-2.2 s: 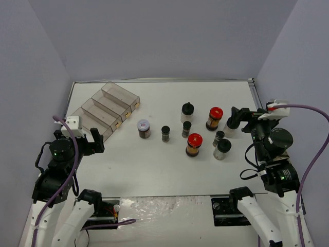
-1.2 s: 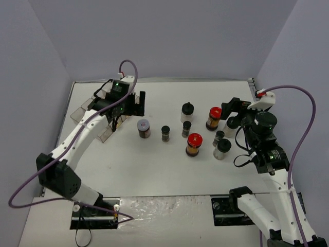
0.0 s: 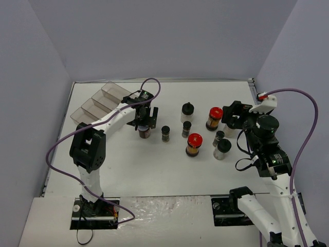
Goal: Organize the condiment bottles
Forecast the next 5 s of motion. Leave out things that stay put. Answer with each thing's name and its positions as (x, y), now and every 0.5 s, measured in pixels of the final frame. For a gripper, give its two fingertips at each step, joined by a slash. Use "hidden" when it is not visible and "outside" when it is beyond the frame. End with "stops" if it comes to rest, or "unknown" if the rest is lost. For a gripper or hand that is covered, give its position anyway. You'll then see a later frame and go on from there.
white-lidded brown jar: (144, 129) (144, 129) (141, 115) (118, 85) (120, 84) (123, 90) (124, 94) stops
robot's left gripper: (138, 126)/(153, 128) (140, 129)/(150, 130) (136, 116)/(146, 117) (111, 84)/(122, 82) (118, 90)/(127, 90) (119, 91)/(128, 91) (120, 95)/(130, 95) (116, 92)/(132, 92) (140, 104)/(157, 108) (158, 127)/(174, 133) (163, 133)/(168, 134)
robot's right gripper: (224, 107)/(245, 110) (224, 108)/(245, 110) (224, 107)/(245, 109) (225, 106)/(246, 108) (225, 108)/(246, 110) (225, 109)/(246, 111) (226, 109)/(247, 111) (226, 110)/(246, 112) (224, 113)/(245, 114) (222, 116)/(242, 116) (222, 116)/(242, 116)

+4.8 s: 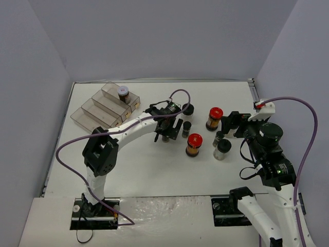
small black-capped spice bottle: (166, 134) (164, 130) (138, 114) (104, 93) (103, 97) (103, 98) (103, 98) (103, 98) (103, 98) (103, 98) hidden
small black-capped spice bottle: (186, 129) (186, 129) (186, 129) (186, 129) (186, 129) (186, 129) (186, 129) (186, 129) (186, 129) (184, 130) (136, 100)
robot's left gripper: (158, 132)/(173, 137) (163, 131)/(169, 133) (127, 102)/(133, 102) (100, 91)/(106, 90) (101, 98)/(106, 97) (99, 101)/(111, 99) (115, 98)/(132, 97) (173, 121)/(190, 125) (181, 123)/(195, 126) (183, 124)/(189, 125) (131, 94)/(137, 94)
robot's right gripper: (222, 116)/(242, 116) (222, 116)/(242, 116) (219, 115)/(239, 114) (213, 115)/(233, 113) (212, 115)/(232, 114) (213, 115)/(232, 113) (215, 115)/(235, 113) (215, 117)/(234, 115) stops

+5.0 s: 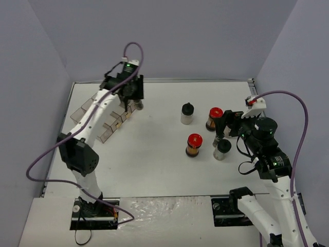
small black-capped spice bottle: (138, 101) (112, 95) (111, 98) (112, 101) (112, 103) hidden hidden hidden hidden (112, 103) (112, 103)
small black-capped spice bottle: (218, 138) (218, 138) (218, 138) (218, 138) (218, 138) (218, 138) (218, 138) (215, 132) hidden (154, 131) (153, 134)
robot's left gripper: (136, 97)/(142, 97) (108, 90)/(114, 89) (110, 95)/(115, 94) (107, 102)/(119, 99) (106, 105)/(123, 102) (117, 122)/(135, 123) (115, 122)/(133, 123) (114, 122)/(132, 123) (107, 123)/(127, 125) (103, 136)/(122, 137) (110, 135)/(128, 137)
robot's right gripper: (214, 118)/(233, 116) (211, 118)/(229, 116) (211, 118)/(229, 117) (212, 119)/(231, 119) (213, 121)/(229, 123) (212, 126)/(226, 128) (213, 134)/(223, 135) (214, 133)/(220, 134) (175, 107)/(181, 106) (149, 132)/(154, 128) (148, 135)/(155, 130)

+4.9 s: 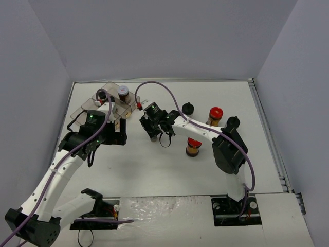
small black-capped spice bottle: (153, 134) (153, 134) (153, 134) (153, 133) (146, 118) (126, 101) (118, 103) (118, 108) (118, 108) (118, 109) hidden
robot's left gripper: (108, 136)/(126, 137) (115, 127)/(133, 129) (139, 122)/(155, 127) (147, 129)/(160, 134) (149, 125)/(154, 127) (116, 94)/(122, 94) (117, 103)/(123, 102) (118, 107)/(123, 107) (115, 111)/(126, 109) (114, 104)/(131, 102) (139, 119)/(156, 122)
robot's right gripper: (149, 133)/(154, 130) (149, 131)/(164, 121) (188, 120)/(208, 117) (197, 120)/(217, 118) (196, 120)/(216, 119) (195, 121)/(214, 119) (195, 120)/(214, 119) (194, 122)/(214, 120) (195, 123)/(214, 122) (195, 124)/(214, 122) (190, 130)/(209, 129)

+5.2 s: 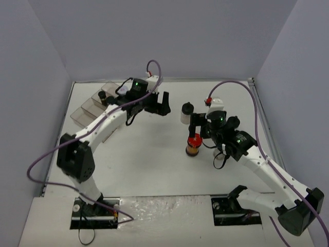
white shaker with black spout cap: (187, 113) (187, 113) (187, 113) (187, 113) (175, 115) (131, 104) (102, 103) (98, 104) (93, 105) stops
robot's left gripper: (157, 107)/(172, 112) (177, 110)/(188, 118) (184, 104)/(194, 113) (190, 108)/(195, 113) (175, 110)/(183, 115) (117, 95)/(128, 96) (90, 102)/(100, 100) (90, 101)/(99, 98) (89, 102)/(98, 100) (86, 104)/(101, 101) (82, 106)/(99, 101)
robot's right gripper: (189, 128)/(208, 126) (195, 124)/(214, 121) (195, 125)/(214, 123) (195, 125)/(214, 123) (194, 124)/(213, 122) (186, 123)/(205, 119) (183, 122)/(201, 117) (184, 121)/(202, 117) (183, 122)/(202, 118) (185, 122)/(203, 117) (209, 107)/(228, 111)

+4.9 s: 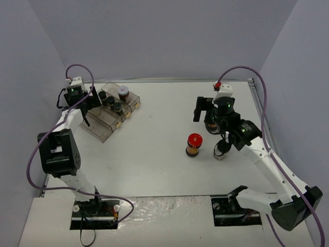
white shaker with black spout cap: hidden (231, 127) (231, 127) (231, 127) (226, 95) (167, 98) (148, 128) stops
robot's left gripper: (82, 106)/(98, 101) (102, 114)/(120, 112) (107, 121)/(125, 122) (108, 122)/(126, 122) (108, 116)/(126, 117) (103, 111)/(123, 112) (101, 126)/(120, 127) (105, 125)/(123, 127) (124, 121)/(141, 124) (139, 125)/(156, 130) (143, 125)/(153, 128)
robot's right gripper: (194, 112)/(214, 112) (229, 112)/(246, 120) (225, 119)/(241, 126) (227, 121)/(237, 125) (224, 95)/(235, 97) (166, 92)/(176, 87) (144, 131)/(150, 124) (142, 135)/(153, 124) (172, 125)/(190, 115) (190, 122)/(210, 117) (192, 122)/(212, 117)

